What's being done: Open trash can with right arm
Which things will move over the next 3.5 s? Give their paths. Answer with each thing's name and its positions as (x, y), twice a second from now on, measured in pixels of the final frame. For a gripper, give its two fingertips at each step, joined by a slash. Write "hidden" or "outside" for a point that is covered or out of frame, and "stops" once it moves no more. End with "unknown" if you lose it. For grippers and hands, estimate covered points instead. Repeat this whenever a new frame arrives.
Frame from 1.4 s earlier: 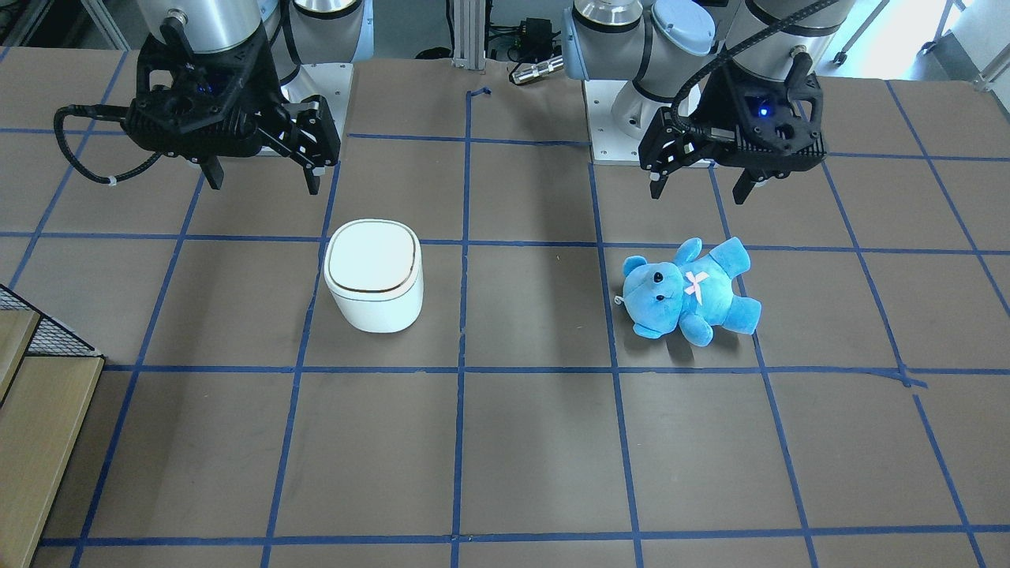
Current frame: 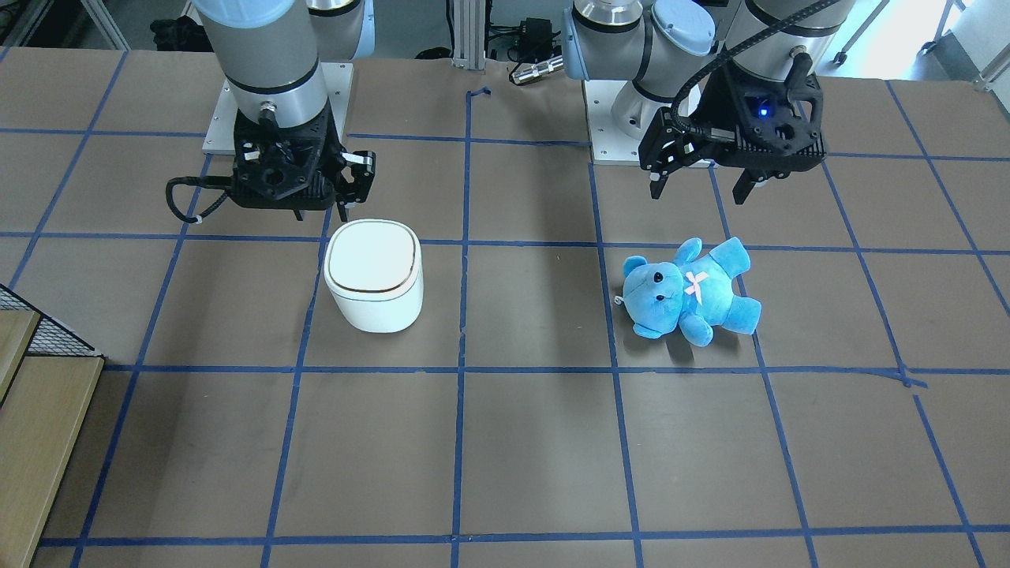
robot's right gripper: (345, 215)/(297, 213) (359, 242)/(358, 242) (366, 255)/(365, 255) (365, 257)/(365, 257) (365, 256)/(365, 256) (366, 256)/(365, 256) (372, 250)/(348, 251) (347, 230)/(267, 231)

